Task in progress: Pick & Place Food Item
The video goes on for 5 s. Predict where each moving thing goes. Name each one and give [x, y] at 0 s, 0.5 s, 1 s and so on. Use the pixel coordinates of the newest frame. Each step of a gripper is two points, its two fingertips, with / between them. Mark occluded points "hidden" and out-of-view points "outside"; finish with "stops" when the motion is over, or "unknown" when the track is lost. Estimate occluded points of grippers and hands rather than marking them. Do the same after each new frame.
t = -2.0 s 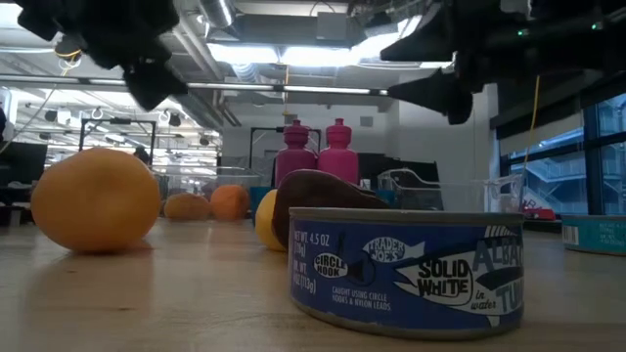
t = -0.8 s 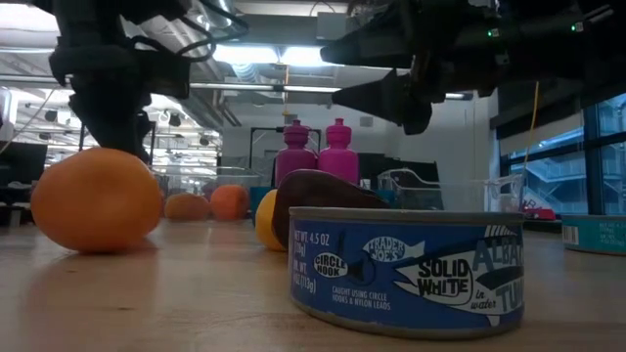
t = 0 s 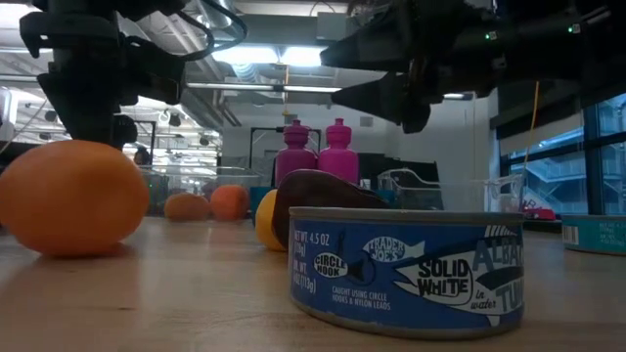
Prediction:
large orange: [72, 198] [82, 199] [74, 198] [68, 198] [68, 198] [72, 198] [85, 199] stops
robot's left gripper: [96, 192]/[83, 177] [109, 184]/[94, 166] [93, 179]/[71, 140] [96, 180]/[82, 128] [110, 189]/[101, 151] [85, 223]/[65, 196] [72, 244]/[45, 226] [73, 238]/[44, 221] [79, 217]/[61, 198] [155, 132]/[145, 104] [201, 55]/[190, 26]

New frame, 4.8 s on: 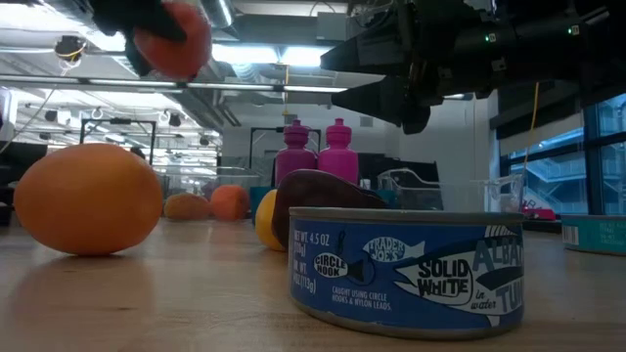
red peach: [172, 40] [177, 24] [182, 8] [201, 0] [221, 4] [230, 9] [241, 21] [243, 45] [207, 61] [194, 79] [200, 105]
robot's left gripper: [194, 74]/[183, 45] [208, 27]/outside [209, 18]/outside outside [251, 26]/outside [259, 27]/outside [270, 40]/[258, 8] [278, 72]/[274, 50] [229, 76]/[228, 59] [208, 94]/[214, 78] [200, 117]/[215, 108]
robot's right gripper: [319, 64]/[331, 100] outside/[318, 47] outside outside [317, 24]/[303, 65] [309, 38]/[303, 77] [308, 45]/[303, 84] [308, 46]/[303, 85] [306, 56]/[303, 90] [304, 65]/[304, 98] [304, 64]/[304, 97]

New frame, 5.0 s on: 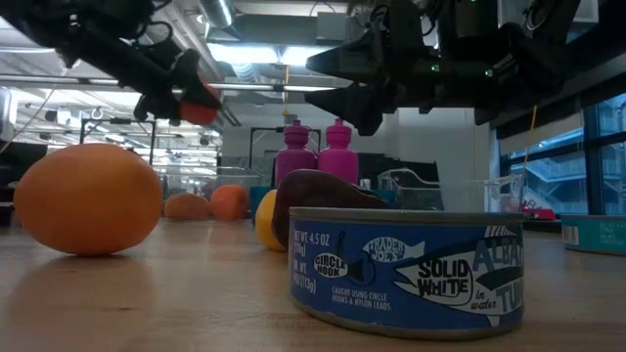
red peach: [200, 105] [215, 129] [216, 147] [217, 158] [218, 169] [218, 175] [216, 171] [213, 168] [211, 173] [205, 202] [204, 202]
robot's left gripper: [200, 117]/[215, 108] [210, 142]/[229, 137] [208, 155]/[226, 156] [206, 180]/[224, 179] [204, 183]/[225, 182] [211, 171]/[233, 168] [205, 169]/[226, 166] [198, 169]/[219, 166] [198, 169]/[217, 167] [196, 168]/[218, 167] [220, 145]/[242, 140]

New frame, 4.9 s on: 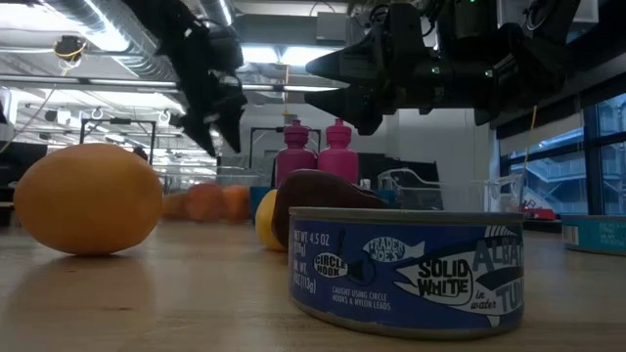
robot's left gripper: [212, 155]/[234, 152] [242, 78]/[257, 61] [240, 51]/[254, 42] [205, 22]/outside outside [188, 29]/outside [200, 33]/outside outside [208, 20]/outside [225, 42]/[214, 46] [229, 60]/[217, 70]
robot's right gripper: [304, 68]/[304, 98] [303, 70]/[305, 100] [305, 49]/[305, 88] [312, 11]/[304, 62] [313, 8]/[305, 61] [315, 4]/[304, 59] outside/[304, 49] outside/[305, 45] outside/[305, 47] [320, 17]/[303, 69] [314, 36]/[302, 86]

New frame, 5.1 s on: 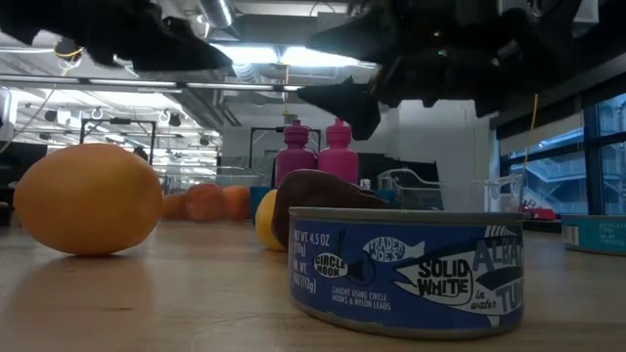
pink and blue can: hidden hidden hidden hidden hidden hidden hidden hidden hidden [347, 119] [379, 119]
robot's left gripper: [231, 61]/[219, 64] [237, 84]/[213, 67] [237, 103]/[216, 87] [237, 103]/[216, 86] [237, 104]/[216, 87] [236, 105]/[216, 88] [236, 105]/[216, 87] [237, 106]/[218, 89] [235, 108]/[216, 93] [235, 108]/[216, 92] [237, 104]/[219, 87]
robot's right gripper: [305, 43]/[297, 91] [293, 106]/[292, 134] [352, 170]/[348, 171] [356, 218]/[354, 203] [351, 217]/[353, 201] [350, 210]/[352, 201] [351, 205]/[351, 204] [350, 201]/[350, 201] [338, 167]/[338, 167] [339, 109]/[339, 109] [371, 82]/[371, 82]

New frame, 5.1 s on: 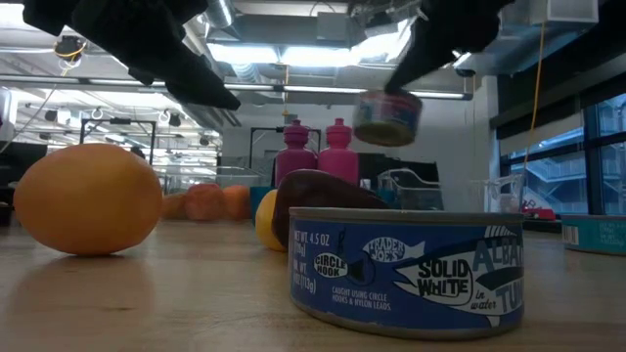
pink and blue can: [387, 118] [415, 119] [429, 131] [428, 142] [419, 164] [415, 188] [414, 198] [411, 206] [408, 211] stops
robot's right gripper: [383, 89]/[383, 89] [412, 96]/[412, 96] [426, 111]/[426, 111] [420, 127]/[420, 127] [412, 149]/[412, 149] [401, 178]/[401, 178] [398, 184]/[398, 184] [397, 195]/[397, 195] [396, 196]/[397, 194] [396, 197]/[401, 193] [397, 140]/[404, 138]

